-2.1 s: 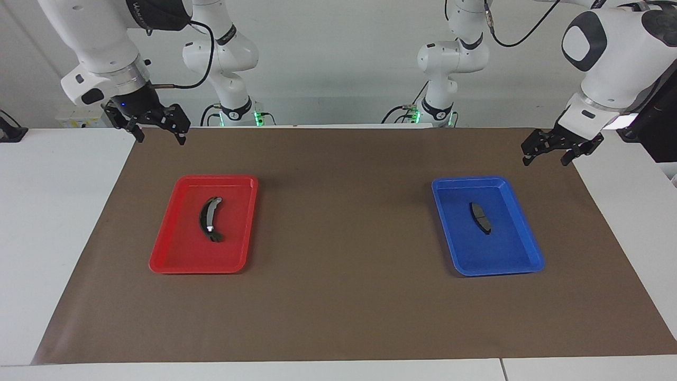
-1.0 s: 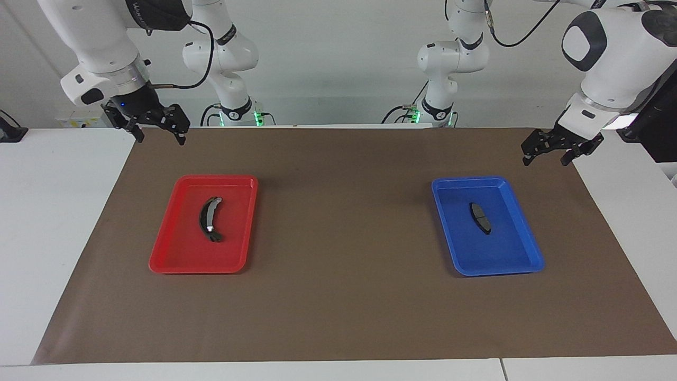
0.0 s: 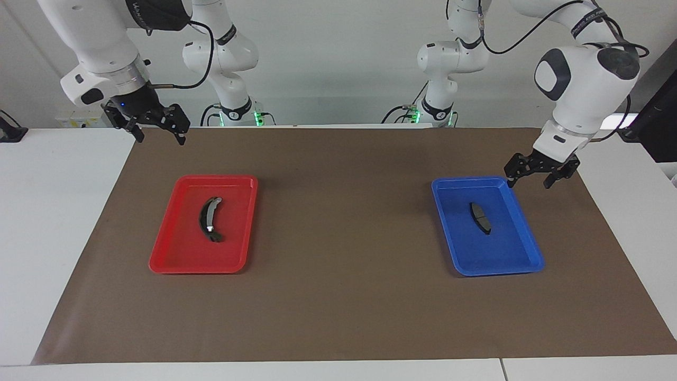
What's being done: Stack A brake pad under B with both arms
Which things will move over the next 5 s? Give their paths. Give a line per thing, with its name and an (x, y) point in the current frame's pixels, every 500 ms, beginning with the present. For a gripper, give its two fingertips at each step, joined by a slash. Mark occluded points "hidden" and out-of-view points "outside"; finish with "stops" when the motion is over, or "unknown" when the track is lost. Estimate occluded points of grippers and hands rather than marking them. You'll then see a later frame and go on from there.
small dark brake pad: (480, 217) (480, 217) (480, 217) (480, 217) (480, 217) (475, 215) (437, 211) (382, 216) (356, 220) (344, 223) (341, 223)
robot's left gripper: (514, 185)/(548, 185) (491, 211)/(521, 209) (483, 219)/(502, 217) (481, 223)/(499, 220) (478, 222)/(488, 220) (473, 219)/(484, 217) (438, 216)/(449, 214) (375, 217)/(387, 216) (341, 228)/(352, 227) (334, 226)/(348, 225) (346, 227)/(372, 226)
robot's right gripper: (142, 138)/(180, 141) (142, 139)/(180, 141) (142, 139)/(180, 141) (142, 139)/(180, 141) (142, 139)/(180, 141) (142, 142)/(180, 145) (148, 171)/(182, 175) (175, 210)/(205, 212) (189, 218)/(218, 217) (193, 220)/(220, 219) (202, 220)/(216, 220)

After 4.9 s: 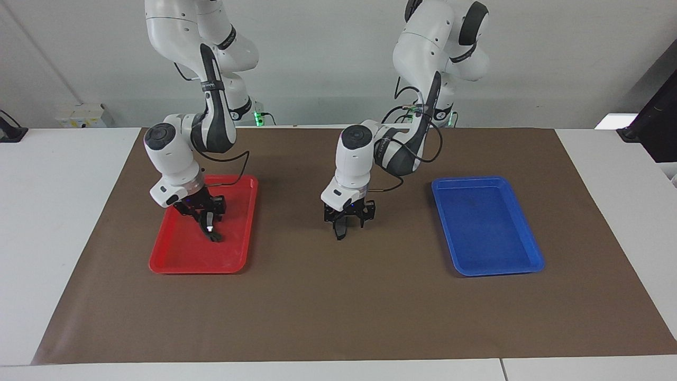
curved black and silver brake shoe: (210, 219) (213, 219) (248, 214) (297, 212) (329, 217) (336, 219) stops
robot's left gripper: (336, 227)/(361, 226) (396, 213)/(425, 212) (463, 203)/(495, 203) (502, 194)/(535, 192) (524, 177)/(558, 175) (535, 167)/(570, 165) (538, 162)/(573, 160) stops
robot's right gripper: (198, 220)/(219, 219) (204, 219)/(217, 219) (240, 212)/(253, 213) (291, 208)/(304, 210) (319, 217)/(332, 219) (325, 218)/(338, 219) (325, 219)/(338, 221) (326, 221)/(339, 222) (326, 221)/(339, 223) (319, 218)/(347, 221) (253, 212)/(285, 217)

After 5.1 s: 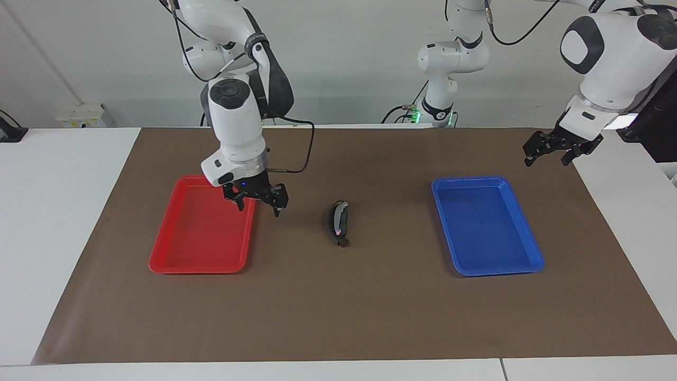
robot's right gripper: (242, 209)/(275, 214) (180, 181)/(215, 186) (152, 142)/(188, 148) (137, 137)/(174, 142) (143, 139)/(180, 144) (143, 132)/(181, 136) stops

